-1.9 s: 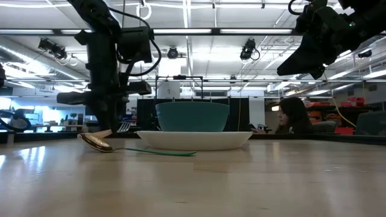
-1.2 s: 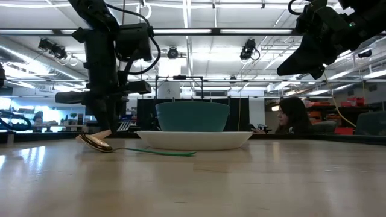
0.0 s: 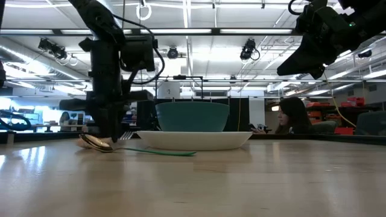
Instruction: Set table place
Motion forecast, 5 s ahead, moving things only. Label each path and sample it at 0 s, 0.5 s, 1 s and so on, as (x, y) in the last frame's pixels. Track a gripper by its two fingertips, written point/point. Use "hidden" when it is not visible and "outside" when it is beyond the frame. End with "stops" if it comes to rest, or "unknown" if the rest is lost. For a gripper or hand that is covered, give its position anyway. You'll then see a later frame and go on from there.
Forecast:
robot's left gripper: (110, 142)/(114, 142) (111, 144)/(115, 144) (110, 144)/(116, 144) (109, 145)/(118, 144) (108, 145)/(118, 144) (107, 145)/(119, 143) (102, 145)/(117, 144) (103, 144)/(118, 143) (116, 109)/(132, 102) (101, 51)/(110, 35) (50, 22)/outside

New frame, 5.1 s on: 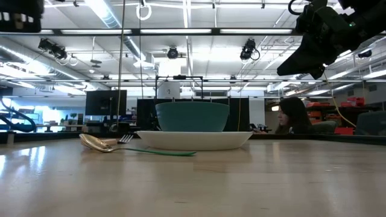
robot's left gripper: (34, 16)/outside (7, 4)/outside (9, 4)/outside (1, 1)/outside outside (127, 5)/outside (133, 41)/(127, 27) (115, 41)/(108, 27) (104, 71)/(93, 61) (104, 74)/(92, 66) (106, 78)/(96, 73)
robot's right gripper: (277, 72)/(277, 75) (277, 74)/(277, 76) (273, 65)/(273, 67) (268, 54)/(268, 57) (268, 54)/(268, 57) (268, 54)/(268, 57) (269, 54)/(268, 57) (269, 55)/(269, 59) (275, 50)/(273, 54) stops

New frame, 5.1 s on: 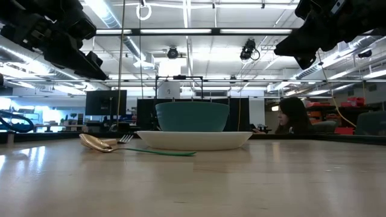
robot's right gripper: (275, 50)/(273, 54) outside/(260, 1) outside (164, 41)/(163, 46) (137, 87)/(136, 90) (134, 116)/(136, 116) (136, 119)/(138, 120) (134, 141)/(135, 141) (132, 111)/(134, 111) (95, 28)/(98, 31) (125, 81)/(127, 82)

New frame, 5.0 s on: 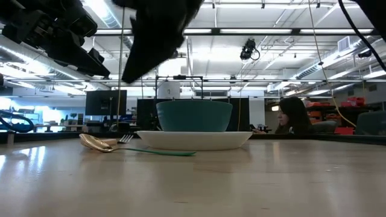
gold spoon with green handle: (135, 149) (135, 149) (135, 149) (135, 149) (135, 149) (135, 149) (135, 149) (134, 149) (127, 149) (118, 148) (114, 148)
robot's right gripper: (125, 81)/(127, 82) (139, 141)/(142, 137) (125, 127)/(129, 125) (122, 131)/(126, 130) (120, 140)/(124, 137) (121, 140)/(123, 138) (127, 148)/(129, 145) (127, 152)/(129, 148) (128, 151)/(129, 149) (116, 145)/(116, 145) (113, 147)/(114, 146)

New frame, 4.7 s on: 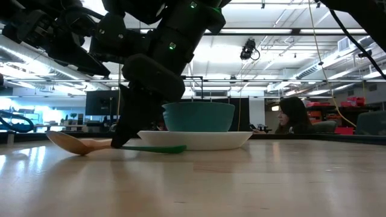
robot's right gripper: (115, 146)/(115, 146) (114, 147)/(114, 146) (118, 150)/(119, 148) (118, 149)/(119, 147) (114, 147)/(116, 146) (111, 159)/(113, 156) (120, 160)/(121, 158) (127, 163)/(127, 162) (112, 133)/(112, 133) outside outside

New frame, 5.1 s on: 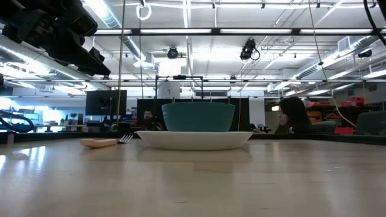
gold spoon with green handle: hidden (202, 52) (216, 104) (210, 105) (211, 108) (211, 111) stops
robot's right gripper: outside (203, 55)/(203, 55) (216, 106)/(216, 106) (208, 107)/(208, 107) (207, 112)/(207, 112) (207, 112)/(207, 112) (206, 112)/(208, 112) (209, 86)/(211, 88) outside (307, 26)/(305, 31) (270, 18)/(267, 24)

